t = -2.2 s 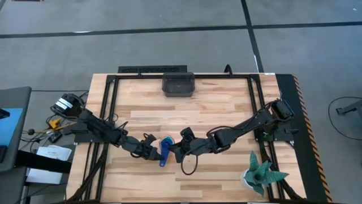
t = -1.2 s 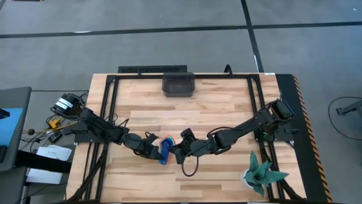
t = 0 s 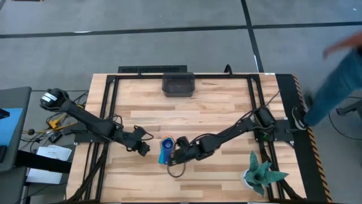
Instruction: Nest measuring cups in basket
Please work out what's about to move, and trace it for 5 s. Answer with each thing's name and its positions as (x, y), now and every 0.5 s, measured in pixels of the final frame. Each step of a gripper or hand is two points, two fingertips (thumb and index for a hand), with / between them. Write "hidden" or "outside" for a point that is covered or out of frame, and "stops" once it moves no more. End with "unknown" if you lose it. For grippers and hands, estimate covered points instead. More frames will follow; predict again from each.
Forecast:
human hand: (329, 53)/(324, 58) (316, 13)/(311, 20) outside outside outside outside outside outside outside (360, 20)/(357, 25) outside
robot's left gripper: (150, 150)/(150, 151) (155, 155)/(155, 156) (155, 155)/(155, 155) (157, 153)/(158, 153) (163, 158)/(163, 159) (166, 159)/(167, 159) (166, 163)/(166, 163) (166, 163)/(167, 163) (162, 156)/(162, 156) (156, 149)/(157, 150) (156, 154)/(159, 159)
robot's right gripper: (174, 157)/(177, 156) (173, 155)/(177, 154) (174, 155)/(177, 154) (174, 156)/(177, 155) (173, 155)/(176, 154) (173, 155)/(176, 154) (175, 156)/(178, 154) (174, 156)/(178, 154) (179, 156)/(184, 153) (194, 157)/(201, 151) (195, 157)/(202, 154)

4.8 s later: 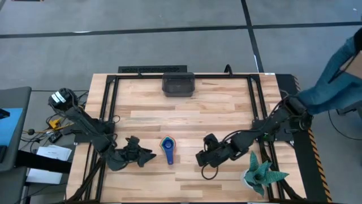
nested colorful measuring cups: (168, 147) (168, 147) (168, 147) (168, 147) (168, 147) (168, 147) (168, 146) (168, 145) (168, 145) (168, 145) (172, 140)
human hand: outside (361, 81)/(359, 88) (346, 81)/(345, 87) (334, 80)/(335, 86) (331, 79)/(332, 86) (330, 80)/(331, 86) outside outside outside outside outside
robot's left gripper: (153, 151)/(156, 155) (161, 159)/(164, 163) (167, 158)/(170, 162) (169, 159)/(172, 164) (171, 156)/(175, 161) (173, 153)/(176, 155) (174, 151)/(176, 152) (173, 150)/(175, 151) (174, 150)/(175, 150) (174, 150)/(175, 151) (178, 147)/(178, 147)
robot's right gripper: (196, 157)/(202, 154) (195, 159)/(202, 155) (196, 161)/(202, 157) (193, 160)/(199, 156) (192, 158)/(198, 154) (192, 158)/(198, 154) (192, 158)/(197, 153) (192, 158)/(197, 153) (192, 157)/(197, 153) (192, 157)/(197, 152) (194, 151)/(198, 146)

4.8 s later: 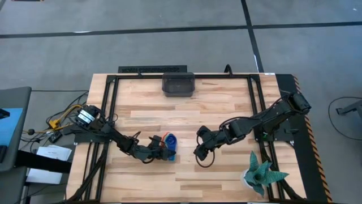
nested colorful measuring cups: (169, 144) (175, 134) (177, 111) (179, 90) (178, 86) (176, 82) (178, 80) (180, 79) (180, 79) (184, 80) (184, 83)
robot's left gripper: (176, 150)/(177, 150) (181, 142)/(182, 142) (187, 119)/(188, 119) (185, 96)/(186, 95) (182, 91)/(183, 89) (183, 86)/(184, 85) (188, 77)/(189, 75) (186, 79)/(187, 78) (183, 85)/(184, 84) (186, 87)/(187, 86) (185, 88)/(186, 86)
robot's right gripper: (194, 153)/(198, 149) (198, 144)/(202, 140) (201, 123)/(204, 119) (201, 100)/(205, 98) (204, 87)/(207, 86) (204, 87)/(208, 86) (205, 88)/(207, 87) (205, 89)/(208, 88) stops

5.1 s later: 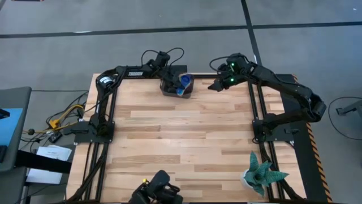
robot's right gripper: (207, 88)/(210, 87) (208, 87)/(211, 86) (208, 87)/(211, 86) (208, 87)/(211, 86) (203, 90)/(206, 89) (193, 92)/(196, 90) (188, 91)/(190, 88) stops

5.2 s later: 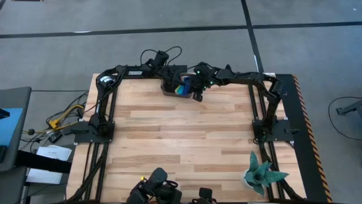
robot's left gripper: (183, 86)/(186, 83) (184, 86)/(186, 85) (186, 84)/(188, 82) (185, 81)/(186, 79) (190, 74)/(189, 72) (184, 66)/(185, 67) (174, 78)/(177, 82) (183, 80)/(184, 83) (174, 97)/(174, 97) (163, 105)/(163, 105) (157, 110)/(157, 110)
robot's right gripper: (190, 92)/(191, 89) (190, 93)/(191, 90) (190, 91)/(190, 88) (190, 91)/(191, 87) (191, 88)/(192, 84) (195, 79)/(197, 75) (192, 87)/(193, 84) (207, 87)/(208, 85) (215, 93)/(215, 91) (225, 101)/(225, 100) (238, 106)/(238, 106)

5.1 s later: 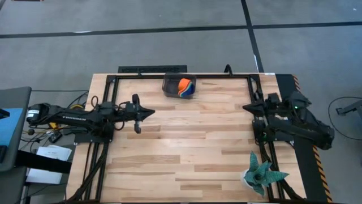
robot's left gripper: (155, 111)/(155, 111) (147, 113)/(147, 113) (143, 115)/(143, 115) (142, 115)/(142, 115) (143, 119)/(143, 119) stops
robot's right gripper: (242, 107)/(242, 107) (238, 110)/(238, 110) (231, 114)/(231, 113) (227, 124)/(227, 124) (228, 129)/(227, 128) stops

